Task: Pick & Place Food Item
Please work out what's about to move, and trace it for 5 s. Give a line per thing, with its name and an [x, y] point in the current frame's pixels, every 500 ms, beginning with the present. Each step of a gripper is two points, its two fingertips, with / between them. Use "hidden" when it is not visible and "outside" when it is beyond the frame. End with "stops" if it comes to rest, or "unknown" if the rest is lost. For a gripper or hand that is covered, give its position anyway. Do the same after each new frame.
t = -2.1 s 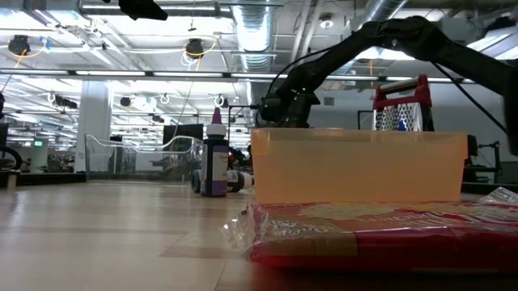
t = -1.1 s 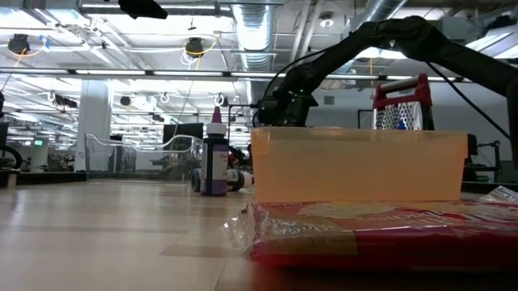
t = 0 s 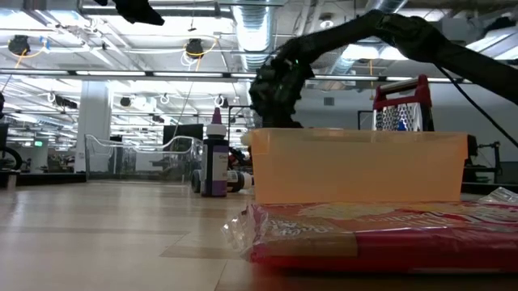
chocolate-frosted donut: [261, 141] [247, 64] hidden hidden [230, 19] [223, 35] [218, 11] [209, 10] [206, 9] stops
robot's left gripper: [163, 25]/[148, 10] [181, 14]/[166, 25] outside outside outside outside outside [189, 8]/outside [199, 17]/outside [202, 8]/outside [203, 2]/outside
robot's right gripper: [262, 136]/[266, 139] [250, 67]/[253, 74] outside/[249, 9] outside [233, 28]/[234, 35] [226, 31]/[226, 32] [221, 10]/[221, 11] [213, 7]/[214, 8] [210, 5]/[211, 6] stops

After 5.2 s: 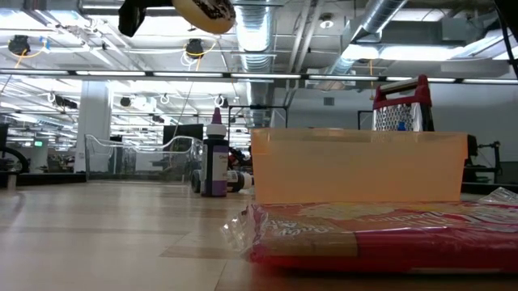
robot's left gripper: [202, 4]/outside [151, 32]/[152, 27] [30, 42]/[28, 36] outside outside outside outside outside stops
robot's right gripper: outside/[217, 3] outside outside outside outside outside outside outside outside outside outside

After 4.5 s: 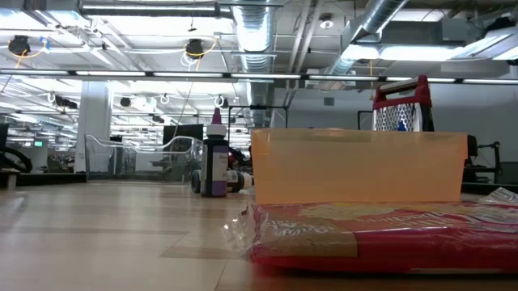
robot's left gripper: outside outside outside outside outside outside outside outside [95, 33]/[75, 15] outside outside
robot's right gripper: outside outside outside outside outside outside outside outside outside outside/[305, 4] [415, 90]/[412, 94]

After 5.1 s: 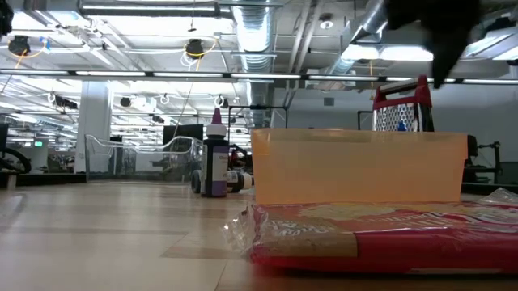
pink-frosted donut: hidden hidden hidden hidden hidden hidden hidden hidden [516, 194] [512, 153] [435, 43]
robot's right gripper: [434, 82]/[436, 90] outside outside outside outside outside outside outside outside outside [431, 48]/[430, 66]

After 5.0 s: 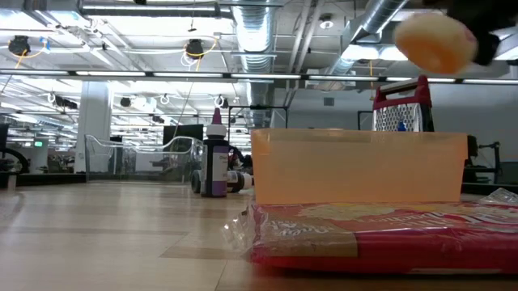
pink-frosted donut: [435, 43] [359, 18] [307, 18] [274, 9] [269, 11] [264, 14] [261, 13] [258, 11] [246, 13] [234, 16] [140, 10]
robot's left gripper: outside outside [219, 13]/outside [228, 18]/outside [226, 15]/outside [237, 20]/outside [242, 26]/outside [248, 18]/outside [251, 12]/[255, 1] [239, 10]/[241, 6] [147, 4]/outside
robot's right gripper: [431, 48]/[430, 66] [356, 24]/[358, 31] [302, 3]/[306, 7] [270, 7]/[276, 6] [271, 20]/[276, 15] [268, 16]/[273, 11] [263, 8]/[268, 3] [260, 4]/[265, 0] [261, 1]/outside outside outside

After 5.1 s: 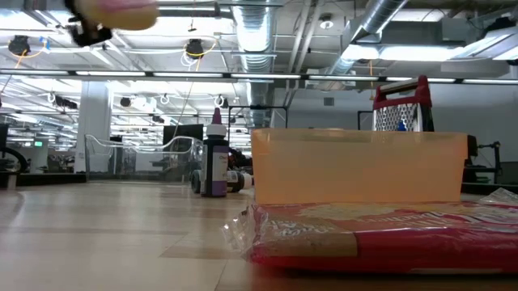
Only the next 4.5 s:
robot's left gripper: [120, 7]/outside outside outside outside outside outside outside outside outside outside

